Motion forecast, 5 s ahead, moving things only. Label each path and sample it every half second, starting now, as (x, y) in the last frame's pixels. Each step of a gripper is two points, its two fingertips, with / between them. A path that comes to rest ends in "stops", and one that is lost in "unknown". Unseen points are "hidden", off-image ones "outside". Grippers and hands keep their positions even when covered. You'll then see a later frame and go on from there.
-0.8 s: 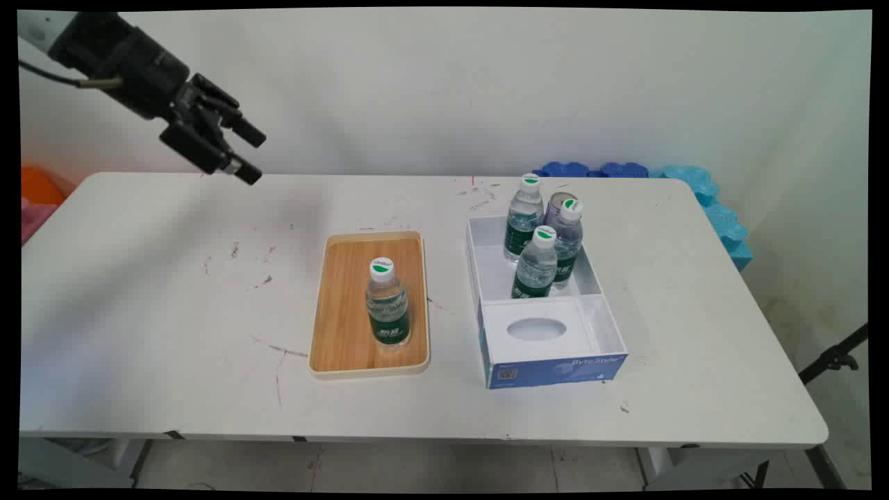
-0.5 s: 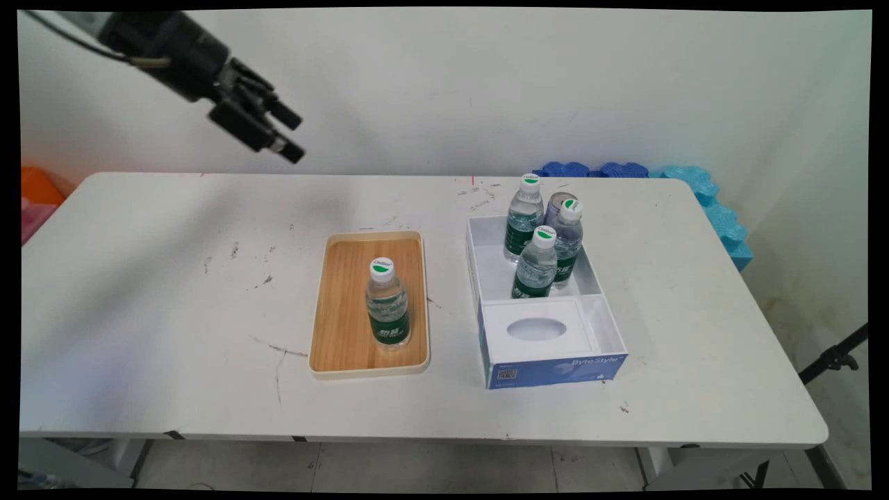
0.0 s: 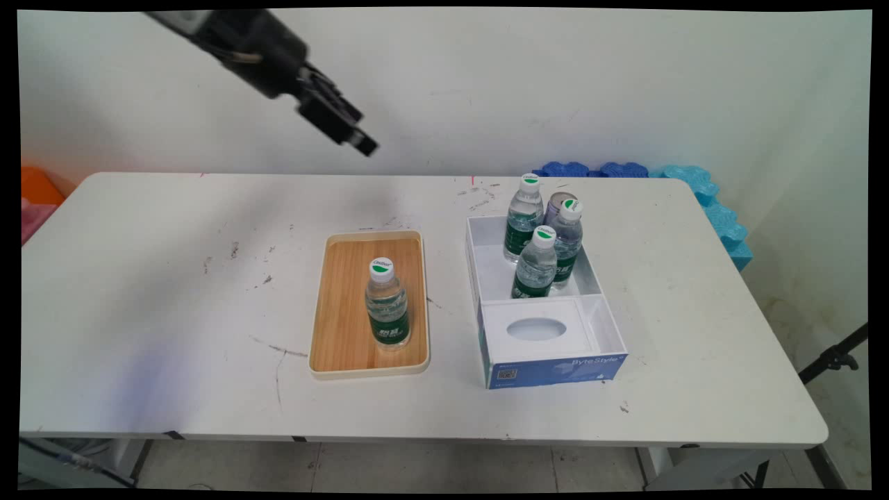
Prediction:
water bottle with green label: (535, 274) (535, 274) (535, 274) (535, 274) (535, 274) (535, 273) (533, 263) (521, 236) (480, 190) (419, 181) (389, 192)
black robot gripper: (371, 149)/(360, 118) (437, 195)/(421, 162) (490, 239)/(472, 203) (521, 269)/(507, 232) (538, 279)/(528, 243) (545, 279)/(537, 250) (543, 268)/(537, 242) (529, 239)/(525, 215) (485, 190)/(484, 169) (421, 182)/(426, 159) (390, 192)/(397, 170)

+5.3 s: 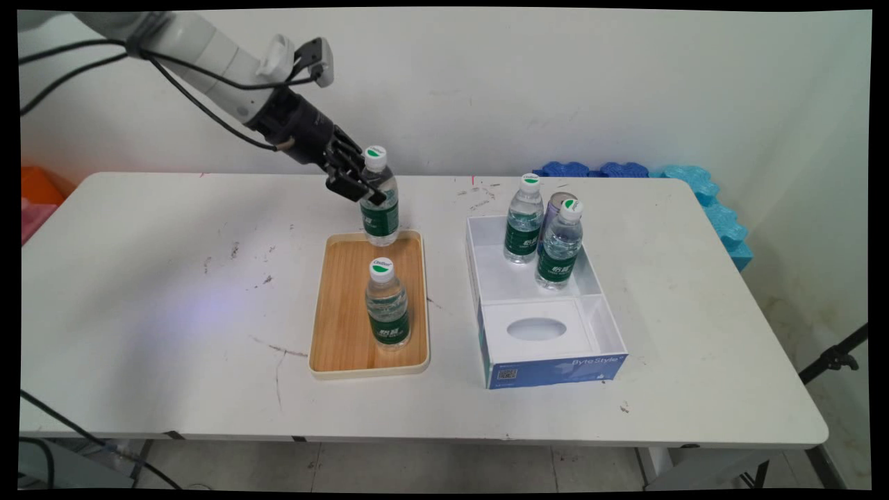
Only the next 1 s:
water bottle with green label: (379, 199) (382, 206) (387, 215)
black robot gripper: (379, 199)/(386, 176) (382, 208)/(387, 187) (388, 217)/(392, 196)

